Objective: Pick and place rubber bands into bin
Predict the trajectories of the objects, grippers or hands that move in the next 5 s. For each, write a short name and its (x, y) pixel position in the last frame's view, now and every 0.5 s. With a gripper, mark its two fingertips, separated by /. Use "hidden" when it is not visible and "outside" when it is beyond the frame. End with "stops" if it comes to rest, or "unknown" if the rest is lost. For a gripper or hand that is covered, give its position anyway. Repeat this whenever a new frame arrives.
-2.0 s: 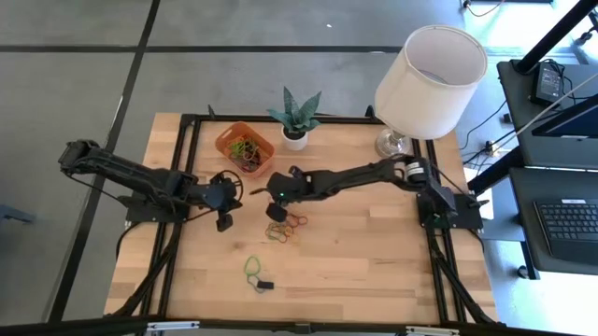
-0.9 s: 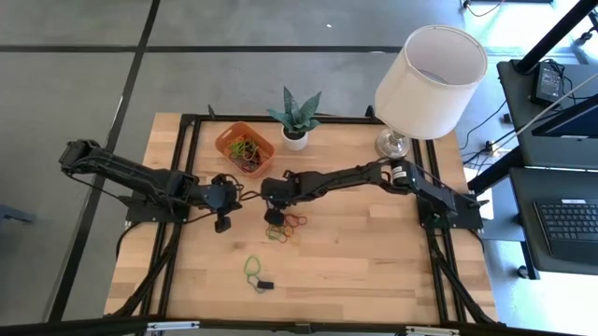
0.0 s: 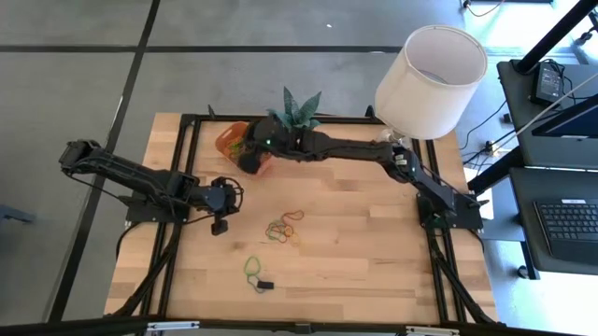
light green rubber band: (252, 266) (252, 266) (252, 266) (252, 266) (252, 266) (252, 266) hidden hidden hidden (234, 171) hidden
robot's left gripper: (239, 212)/(239, 212) (238, 211)/(238, 211) (239, 210)/(239, 210) (243, 211)/(243, 211) (257, 224)/(257, 224) (261, 247)/(261, 247) (253, 274)/(252, 280) (244, 270)/(242, 275) (244, 244)/(243, 244) (242, 156)/(242, 156) (240, 145)/(240, 145)
robot's right gripper: (242, 139)/(242, 139) (254, 151)/(255, 149) (260, 155)/(263, 149) (280, 176)/(280, 175) (316, 196)/(317, 196) (356, 202)/(356, 201) (364, 205)/(364, 204) (364, 205)/(364, 204) (363, 203)/(363, 203) (356, 197)/(356, 196) (354, 187)/(355, 187)

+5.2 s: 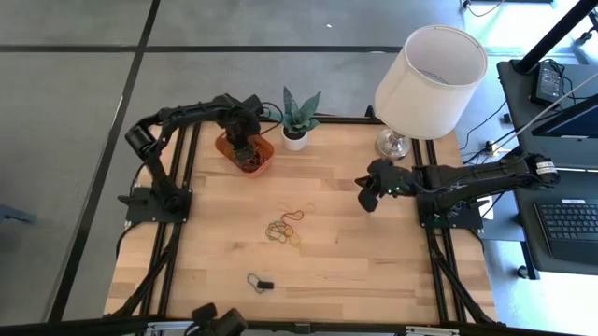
dark green rubber band: (255, 283) (255, 283) (255, 283) (255, 283) (255, 283) hidden hidden hidden hidden (246, 149) (243, 148)
robot's left gripper: (240, 148)/(240, 149) (233, 137)/(236, 142) (244, 177)/(244, 177) (251, 241)/(251, 245) (259, 268)/(257, 277) (252, 273)/(251, 275) (242, 247)/(242, 247) (235, 171)/(235, 171) (240, 142)/(240, 143) (239, 138)/(241, 146) (244, 153)/(247, 160)
robot's right gripper: (355, 183)/(355, 182) (356, 178)/(356, 177) (355, 180)/(356, 180) (355, 183)/(355, 182) (354, 187)/(354, 186) (354, 187)/(354, 186) (354, 186)/(354, 186) (343, 181)/(343, 181) (319, 185)/(319, 184) (317, 191)/(318, 189) (315, 207)/(315, 202)

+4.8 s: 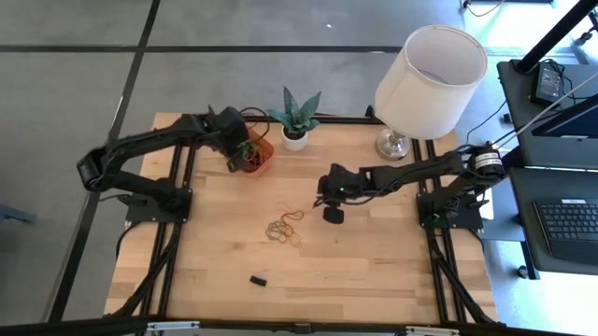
tan rubber band: (293, 211) (293, 211) (293, 211) (283, 188) (272, 165) (243, 160) (245, 157) stops
robot's left gripper: (240, 146)/(243, 154) (246, 174)/(250, 181) (241, 208)/(245, 213) (231, 207)/(232, 211) (227, 198)/(229, 201) (230, 195)/(231, 198) stops
robot's right gripper: (317, 198)/(317, 194) (313, 209)/(313, 203) (312, 208)/(313, 207) (312, 188)/(312, 188) (270, 153)/(270, 153) (248, 141)/(248, 140) (249, 145)/(252, 141) (270, 171)/(271, 171) (296, 220)/(296, 219) (297, 243)/(298, 238) (297, 240)/(298, 239)

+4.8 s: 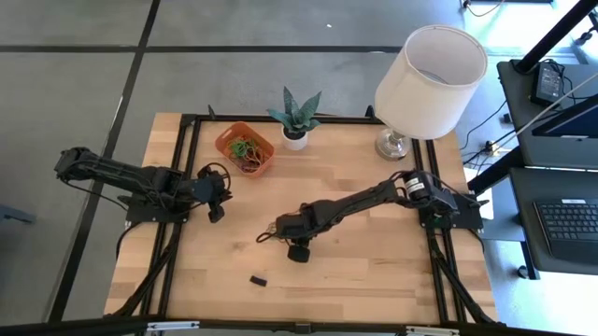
yellow rubber band: hidden hidden (288, 212) (270, 169) (254, 147) (239, 151) (240, 152) (244, 151) stops
robot's left gripper: (231, 194)/(232, 197) (232, 194)/(233, 197) (232, 192)/(233, 195) (234, 188)/(235, 191) (236, 178)/(237, 181) (236, 181)/(238, 183) (237, 185)/(239, 188) (238, 188)/(239, 190) (239, 185)/(240, 188) (240, 180)/(241, 183) (259, 193)/(260, 196)
robot's right gripper: (297, 241)/(297, 237) (303, 235)/(303, 235) (296, 202)/(296, 202) (267, 146)/(267, 146) (252, 131)/(252, 131) (229, 136)/(230, 135) (241, 136)/(243, 130) (246, 139)/(248, 133) (265, 158)/(266, 157) (281, 187)/(281, 187) (329, 193)/(329, 193)

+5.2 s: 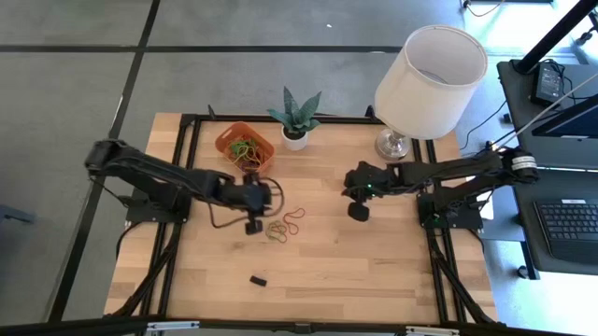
red rubber band: (292, 220) (292, 220) (292, 220) (292, 220) (292, 220) (289, 219) (265, 209) (241, 201) (233, 192) (234, 179) (239, 169)
robot's left gripper: (271, 204)/(271, 208) (282, 221)/(282, 224) (284, 210)/(285, 216) (291, 211)/(292, 219) (288, 213)/(289, 219) (288, 210)/(288, 210) (272, 195)/(272, 195) (236, 200)/(236, 200) (229, 181)/(229, 181) (228, 162)/(228, 163) (232, 147)/(232, 147)

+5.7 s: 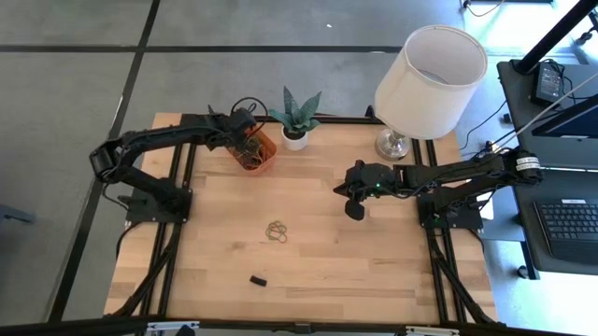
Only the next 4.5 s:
robot's left gripper: (241, 135)/(241, 135) (250, 149)/(250, 149) (251, 149)/(256, 154) (247, 146)/(253, 151) (252, 155)/(253, 156) (260, 179)/(260, 179) (262, 189)/(262, 189) (263, 184)/(263, 184) (267, 166)/(267, 166) (291, 172)/(291, 172)

